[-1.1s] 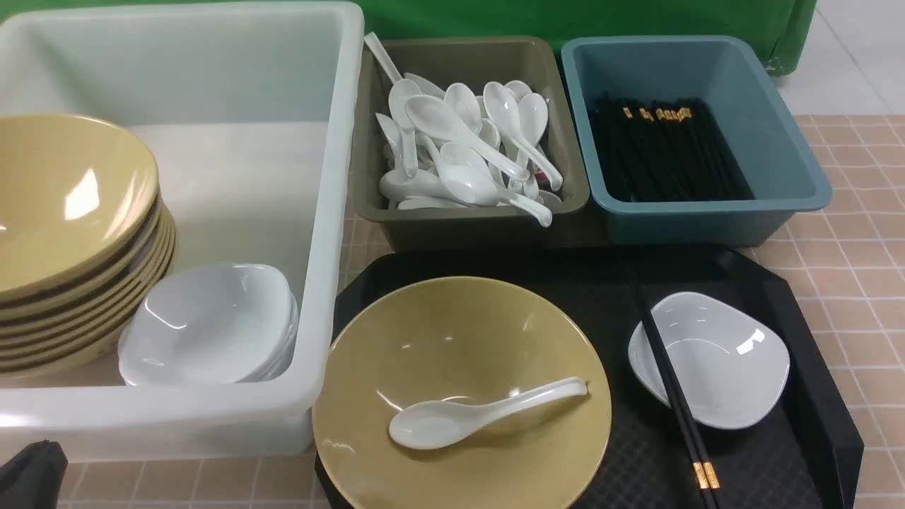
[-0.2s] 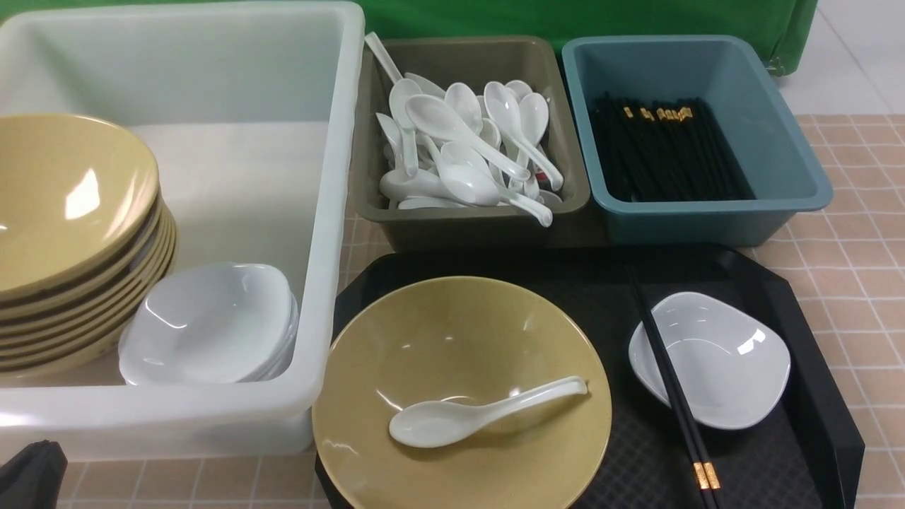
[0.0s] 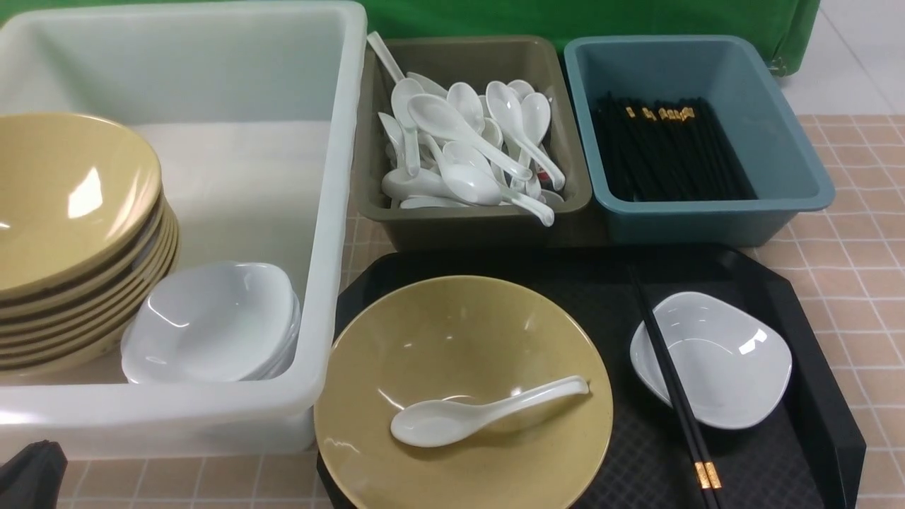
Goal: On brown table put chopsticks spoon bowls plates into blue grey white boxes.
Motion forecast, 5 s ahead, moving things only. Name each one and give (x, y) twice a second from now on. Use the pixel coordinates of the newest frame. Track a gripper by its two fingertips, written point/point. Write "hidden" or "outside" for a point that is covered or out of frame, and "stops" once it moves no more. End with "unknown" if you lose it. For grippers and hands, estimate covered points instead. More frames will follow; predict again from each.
black chopsticks with gold bands: (673, 389) (673, 389) (673, 389) (673, 389) (673, 389) (673, 389) (673, 389) (675, 390) (686, 390) (703, 389) (720, 257)
robot's left gripper: (53, 457)/(54, 457) (53, 457)/(54, 457) (53, 456)/(53, 456) (75, 424)/(75, 424) (66, 394)/(66, 393) (71, 301)/(71, 301) (320, 294)/(321, 294) (420, 310)/(420, 310) (424, 309)/(424, 309) (425, 306)/(425, 306) (449, 251)/(450, 251)
robot's right gripper: outside outside outside outside outside outside (756, 344)/(761, 341) (647, 345)/(695, 328) (640, 354)/(683, 338) (657, 368)/(673, 362) (671, 259)/(685, 254)

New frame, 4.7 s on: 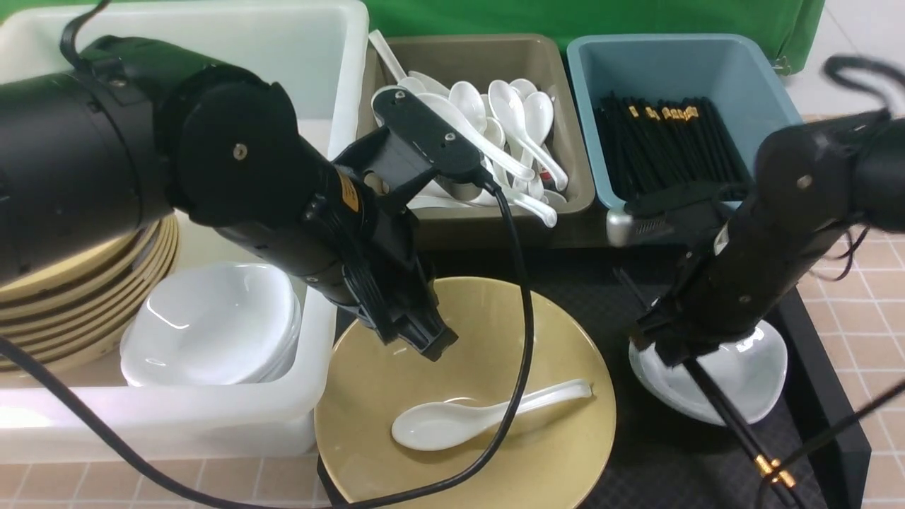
black chopsticks with gold bands: (710, 389) (727, 169) (707, 133) (658, 154) stops
white soup spoon: (484, 414) (484, 414) (484, 414) (484, 414) (484, 414) (472, 276) (459, 128) (466, 108) (478, 130) stops
large tan bowl: (464, 397) (464, 397) (464, 397) (464, 397) (464, 397) (464, 397) (464, 397) (464, 397) (464, 398) (473, 400) (520, 381)
robot's left gripper: (423, 305)/(423, 305) (465, 166)/(465, 166) (496, 2)/(496, 2) (314, 123)/(314, 123) (220, 325)/(220, 326) (258, 296)/(259, 297) (187, 194)/(188, 194) (284, 132)/(284, 132) (410, 181)/(417, 186) (439, 277)/(465, 307) (457, 330)/(460, 333)
robot's right gripper: (664, 362)/(677, 356) (682, 131)/(697, 127) (686, 48)/(700, 48) (644, 86)/(691, 65) (534, 352)/(536, 291) (531, 453)/(523, 409) (524, 221)/(526, 204) (480, 110)/(500, 95) (533, 88)/(581, 44) (653, 130)/(676, 105) (658, 128)/(676, 108)

